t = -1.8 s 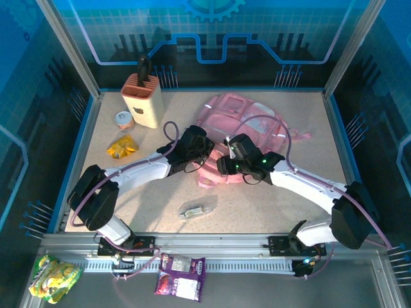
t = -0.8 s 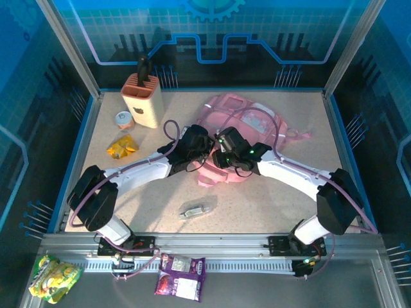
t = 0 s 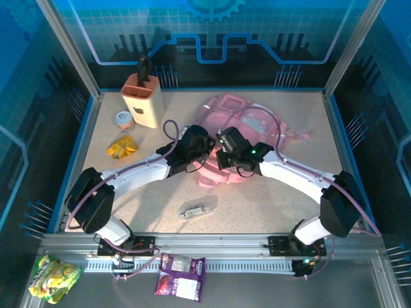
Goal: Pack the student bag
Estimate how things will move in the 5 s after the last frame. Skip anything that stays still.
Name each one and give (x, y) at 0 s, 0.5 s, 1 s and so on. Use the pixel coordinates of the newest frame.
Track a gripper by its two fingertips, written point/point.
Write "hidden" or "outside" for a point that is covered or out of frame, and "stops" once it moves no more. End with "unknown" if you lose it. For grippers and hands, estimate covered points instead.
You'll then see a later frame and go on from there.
robot's left gripper: (212, 142)/(212, 142) (213, 146)/(213, 146) (215, 146)/(215, 146) (215, 146)/(215, 146) (214, 147)/(214, 147) (214, 147)/(214, 147) (214, 147)/(215, 147) (215, 147)/(215, 147) (201, 142)/(201, 142) (206, 144)/(206, 144) (212, 147)/(212, 147)
robot's right gripper: (223, 156)/(223, 156) (225, 159)/(225, 159) (224, 159)/(226, 159) (225, 159)/(225, 159) (226, 161)/(226, 161) (227, 161)/(228, 161) (224, 162)/(226, 162) (222, 161)/(222, 161) (245, 174)/(246, 174) (221, 167)/(226, 166) (218, 165)/(226, 163)

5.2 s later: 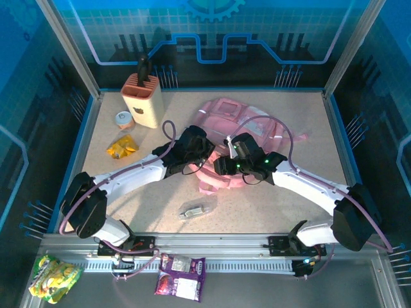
pink backpack: (234, 141) (234, 141) (234, 141) (234, 141) (234, 141) (233, 143) (233, 144) (231, 146) (228, 147) (224, 145) (223, 146)
robot's left gripper: (212, 147)/(213, 147) (215, 147)/(215, 147) (215, 148)/(215, 148) (214, 148)/(214, 148) (216, 150)/(216, 150) (212, 154)/(212, 154) (211, 153)/(211, 153) (214, 156)/(214, 156) (208, 159)/(208, 159) (196, 153)/(196, 153) (186, 162)/(193, 154)
robot's right gripper: (217, 165)/(228, 162) (220, 163)/(231, 160) (221, 159)/(226, 158) (222, 159)/(224, 158) (222, 160)/(222, 160) (227, 164)/(228, 164) (224, 164)/(224, 164) (216, 162)/(217, 162) (228, 169)/(228, 169) (238, 174)/(239, 174) (228, 176)/(238, 174)

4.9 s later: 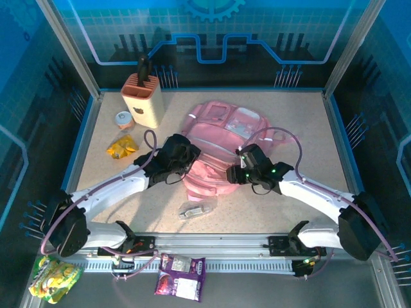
pink backpack: (223, 146) (225, 142) (227, 136) stops
robot's left gripper: (192, 160)/(197, 152) (169, 152)/(181, 144) (201, 149)/(208, 144) (204, 149)/(208, 145) (193, 148)/(198, 142) (197, 142)/(198, 141) (198, 140)/(198, 140) (199, 141)/(199, 141) stops
robot's right gripper: (229, 174)/(239, 173) (227, 172)/(237, 171) (232, 157)/(245, 156) (226, 165)/(238, 162) (213, 163)/(224, 160) (211, 161)/(222, 157) (211, 157)/(220, 153) (211, 153)/(221, 150) (212, 155)/(223, 152) (211, 160)/(225, 155) (214, 161)/(222, 159)

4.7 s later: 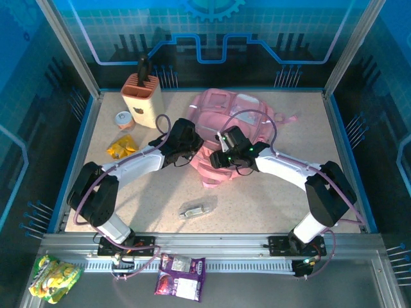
pink backpack: (229, 133) (228, 134) (227, 136) (226, 138) (224, 140) (220, 137) (215, 136) (212, 136) stops
robot's left gripper: (201, 143)/(201, 143) (200, 145)/(200, 144) (199, 145)/(200, 145) (200, 149)/(201, 148) (190, 146)/(190, 146) (182, 135)/(183, 135) (179, 134)/(179, 134) (177, 138)/(181, 135) (190, 151)/(205, 145) stops
robot's right gripper: (213, 160)/(224, 157) (213, 162)/(220, 160) (216, 162)/(216, 162) (206, 160)/(207, 160) (231, 169)/(232, 169) (246, 152)/(246, 152) (249, 139)/(250, 139) (242, 137)/(252, 136) (230, 136)/(240, 139) (226, 131)/(235, 133) (227, 133)/(228, 133)

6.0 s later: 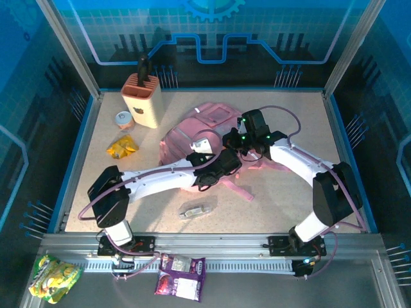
pink backpack: (205, 145) (204, 145) (205, 144) (209, 143) (218, 141) (222, 143) stops
small item in clear plastic packaging: (197, 209) (197, 209) (197, 209) (197, 209) (197, 209) (197, 209) (197, 209) (197, 209) (197, 209) (197, 209) (207, 202)
robot's left gripper: (198, 165)/(221, 156) (200, 163)/(211, 157) (205, 160)/(206, 159) (195, 159)/(195, 159) (219, 157)/(219, 157) (238, 157)/(238, 157) (208, 154)/(208, 154) (182, 167)/(194, 167) (148, 187)/(162, 180) (140, 192)/(156, 182) (140, 193)/(157, 182)
robot's right gripper: (221, 144)/(221, 144) (219, 144)/(219, 144) (219, 143)/(220, 143) (228, 141)/(229, 141) (230, 116)/(241, 123) (240, 140)/(246, 146) (243, 142)/(243, 142) (218, 164)/(232, 163) (206, 222)/(217, 203) (197, 220)/(204, 200) (198, 217)/(202, 205)

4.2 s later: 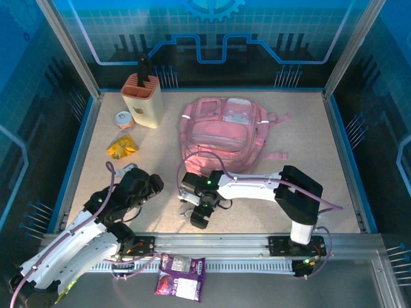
small item in clear plastic packaging: (197, 209) (197, 209) (213, 198) (230, 187) (246, 176) (242, 168) (238, 160) (234, 152) (231, 146) (229, 142) (228, 139)
robot's left gripper: (142, 191)/(158, 182) (140, 194)/(156, 183) (141, 192)/(157, 180) (161, 162)/(180, 160) (197, 138)/(212, 154) (209, 127)/(221, 144) (212, 133)/(221, 149) (217, 136)/(218, 137) stops
robot's right gripper: (200, 222)/(209, 201) (198, 219)/(203, 202) (198, 216)/(202, 206) (220, 196)/(227, 189) (247, 185)/(255, 183) (243, 177)/(251, 175) (236, 164)/(244, 163) (229, 157)/(239, 154) (235, 154)/(254, 153) (236, 153)/(240, 153) (231, 139)/(234, 139)

